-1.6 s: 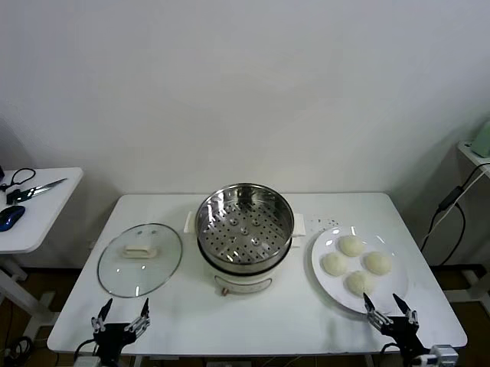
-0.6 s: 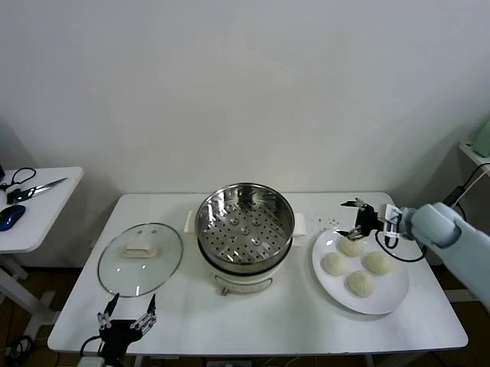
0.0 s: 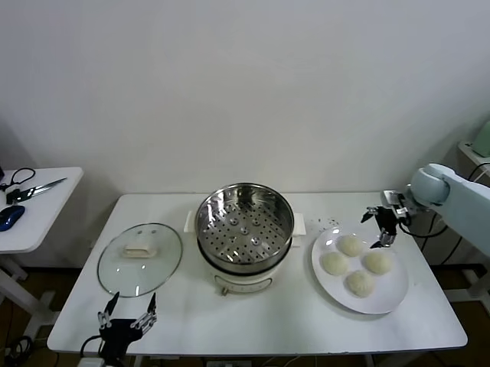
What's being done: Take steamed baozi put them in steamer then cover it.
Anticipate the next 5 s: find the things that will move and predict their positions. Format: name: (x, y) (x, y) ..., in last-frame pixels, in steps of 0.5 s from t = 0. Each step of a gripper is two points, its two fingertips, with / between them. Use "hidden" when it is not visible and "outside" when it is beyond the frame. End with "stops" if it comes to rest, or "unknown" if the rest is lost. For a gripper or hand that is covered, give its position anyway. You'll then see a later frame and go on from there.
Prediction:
white baozi: (351, 245) (350, 245) (349, 244) (346, 231) (319, 189) (266, 187) (257, 196) (249, 204) (243, 209) stops
robot's right gripper: (364, 227)/(372, 252) (354, 233)/(361, 257) (350, 236)/(355, 256) (346, 218)/(353, 237) (292, 169)/(311, 185) (244, 197)/(268, 202) (238, 207)/(260, 210) (234, 208)/(258, 212) (239, 194)/(266, 201) (317, 175)/(338, 196) (352, 228)/(362, 255)

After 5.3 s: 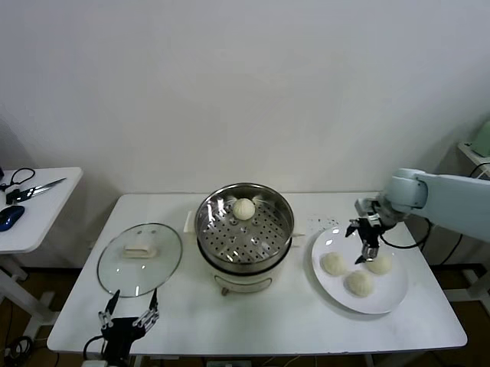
white baozi: (335, 264) (335, 256) (336, 248) (337, 241) (289, 186) (230, 203) (220, 222) (220, 224) stops
robot's right gripper: (347, 241)/(354, 268) (336, 249)/(341, 274) (334, 253)/(337, 272) (335, 219)/(340, 239) (275, 178)/(281, 200) (226, 199)/(231, 220) (220, 214)/(224, 234) (220, 210)/(226, 236) (283, 198)/(292, 225) (360, 248)/(370, 277) (368, 265)/(374, 294)

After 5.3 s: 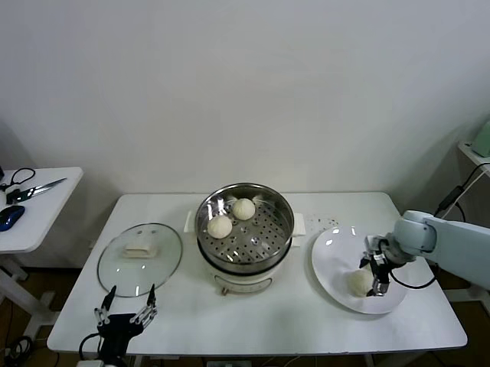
white baozi: (361, 283) (360, 281) (356, 235) (295, 215) (260, 224) (243, 252) stops
robot's right gripper: (362, 269)/(368, 297) (358, 271)/(364, 293) (345, 219)/(357, 239) (274, 192)/(297, 204) (239, 237)/(263, 241) (231, 255)/(255, 257) (235, 237)/(265, 242) (315, 195)/(340, 215) (379, 225)/(394, 251) (384, 245)/(394, 271) (378, 250)/(386, 274)

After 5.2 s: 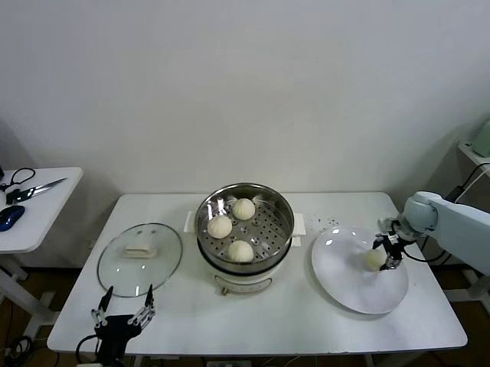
white baozi: (377, 259) (371, 239) (323, 192) (290, 209) (269, 224) stops
robot's left gripper: (113, 285)/(151, 283) (113, 282)/(151, 281) (117, 279)/(155, 278) (117, 282)/(155, 280) (116, 282)/(154, 281) (116, 282)/(154, 280) (117, 280)/(154, 278) (116, 265)/(154, 266) (120, 256)/(157, 259) (105, 242)/(138, 254) (122, 249)/(135, 264)
robot's right gripper: (376, 250)/(383, 271) (369, 227)/(375, 247) (315, 178)/(323, 201) (275, 198)/(282, 220) (270, 216)/(275, 237) (267, 213)/(274, 239) (264, 172)/(260, 200) (313, 146)/(293, 166) (364, 189)/(339, 200) (387, 245)/(359, 250) (387, 269)/(359, 272)

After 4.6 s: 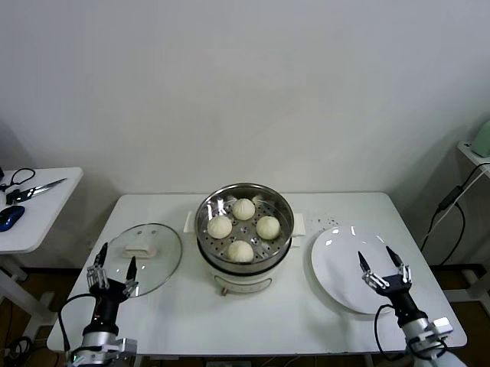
glass lid with cream handle: (140, 260) (140, 260) (140, 260) (141, 258) (142, 255) (134, 248) (128, 238) (157, 228) (186, 218) (224, 216) (242, 220)
robot's left gripper: (106, 242)/(135, 255) (124, 248)/(135, 263) (127, 238)/(133, 253) (127, 235)/(130, 248) (132, 239)/(133, 242) (131, 237)/(132, 239) (108, 217)/(109, 219) (110, 190)/(111, 192) (161, 190)/(163, 192) (212, 192)/(213, 194) (234, 194)/(235, 196)
robot's right gripper: (386, 252)/(358, 257) (388, 272)/(358, 275) (394, 281)/(364, 282) (394, 283)/(364, 284) (393, 284)/(363, 285) (389, 285)/(359, 286) (389, 285)/(358, 286) (386, 284)/(356, 285) (383, 281)/(354, 282) stops

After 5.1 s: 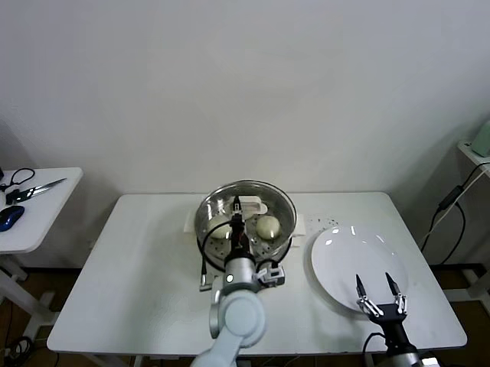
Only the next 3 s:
robot's left gripper: (236, 196)/(236, 198) (239, 200)/(239, 202) (237, 200)/(238, 202) (238, 202)/(238, 204) (245, 199)/(246, 208) (228, 187)/(243, 208) (146, 205)/(178, 218)

